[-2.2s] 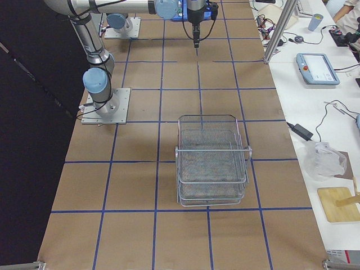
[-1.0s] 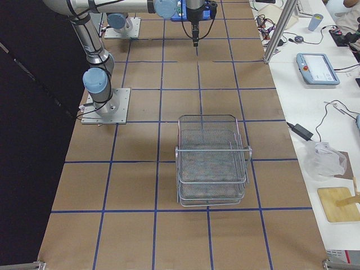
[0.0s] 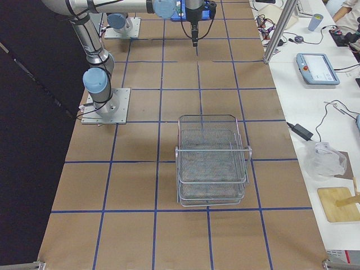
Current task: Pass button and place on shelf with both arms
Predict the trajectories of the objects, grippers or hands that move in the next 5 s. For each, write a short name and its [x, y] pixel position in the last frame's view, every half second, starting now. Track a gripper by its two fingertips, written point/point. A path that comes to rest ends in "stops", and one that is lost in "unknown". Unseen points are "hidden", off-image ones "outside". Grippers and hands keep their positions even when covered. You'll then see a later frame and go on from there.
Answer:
robot's left gripper: outside outside outside outside outside outside [193, 2]/outside [192, 6]/[202, 3] [191, 7]/[201, 6] [191, 9]/[201, 7] [194, 10]/[198, 9]

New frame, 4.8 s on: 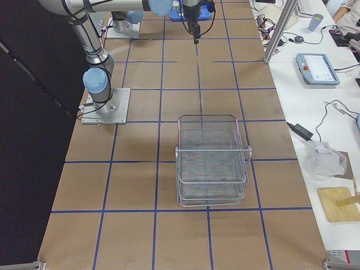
robot's left gripper: [193, 10]/[199, 9] [194, 8]/[199, 7] [199, 3]/[203, 3] [201, 3]/[206, 3] [197, 8]/[203, 8] [191, 12]/[197, 12] [189, 17]/[196, 18] stops
robot's right gripper: [192, 33]/[196, 44] [192, 33]/[197, 43] [189, 28]/[199, 37] [182, 24]/[196, 30] [171, 23]/[188, 25] [175, 26]/[192, 27] [183, 28]/[200, 28] [182, 22]/[199, 24] stops

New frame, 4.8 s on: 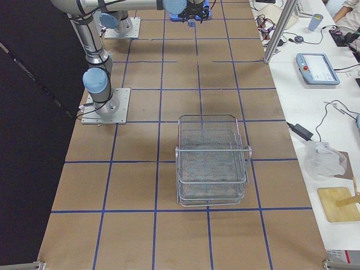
red-capped push button with blue base: [192, 22] [192, 21] [192, 21] [193, 22] [193, 22] [194, 25] [195, 52] [196, 79] [197, 98] [200, 115] [201, 130]
robot's left gripper: [188, 20]/[194, 20] [187, 19]/[194, 19] [187, 19]/[194, 19] [187, 18]/[194, 18] [185, 15]/[198, 15] [191, 10]/[206, 9] [196, 0]/[209, 0] outside outside outside outside
robot's right gripper: [184, 22]/[200, 23] [184, 23]/[199, 24] [187, 23]/[197, 24] [189, 23]/[196, 23] [188, 23]/[196, 23] [190, 27]/[198, 27] [193, 43]/[201, 42] [191, 81]/[200, 80] [202, 112]/[210, 111] [199, 127]/[208, 127] [193, 125]/[211, 125]

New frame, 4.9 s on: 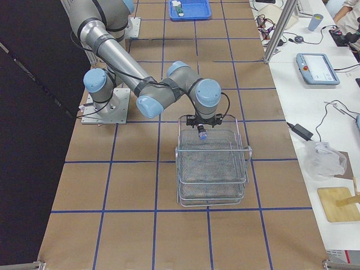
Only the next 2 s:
robot's right gripper: [194, 126]/[211, 126] [189, 102]/[209, 104] [191, 51]/[208, 55] [188, 27]/[201, 33] [193, 34]/[198, 45]

